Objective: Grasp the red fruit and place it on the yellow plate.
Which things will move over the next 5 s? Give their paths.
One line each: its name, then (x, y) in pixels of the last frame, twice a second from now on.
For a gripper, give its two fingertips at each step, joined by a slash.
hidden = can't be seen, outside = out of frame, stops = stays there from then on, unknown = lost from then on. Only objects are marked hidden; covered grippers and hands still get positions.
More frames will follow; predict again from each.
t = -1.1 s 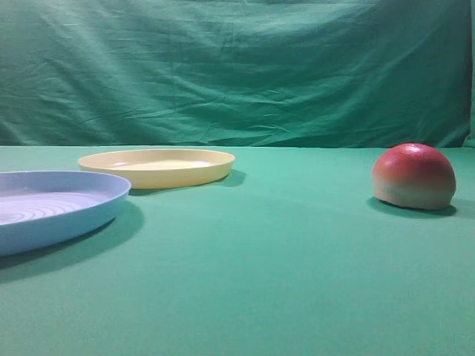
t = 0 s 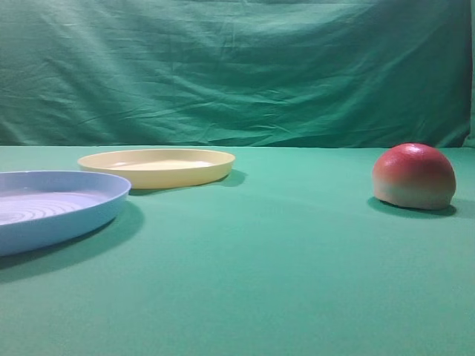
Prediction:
red fruit: (414, 177) (414, 177) (414, 177) (414, 177) (414, 177) (414, 177) (414, 177) (415, 176) (398, 158) (274, 68) (185, 101)
black robot gripper: outside outside outside outside outside outside (427, 110)/(471, 106) (391, 171)/(458, 164) (379, 185)/(427, 174) (261, 92)/(298, 85) (168, 107)/(208, 102)

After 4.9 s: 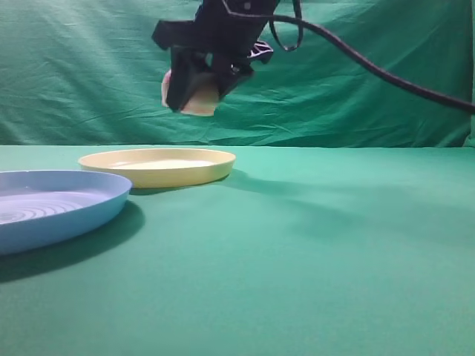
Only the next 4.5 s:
red fruit: (190, 91) (160, 151) stops
black robot gripper: (174, 111)/(209, 105) (141, 88)/(200, 88) outside outside outside outside outside outside outside outside

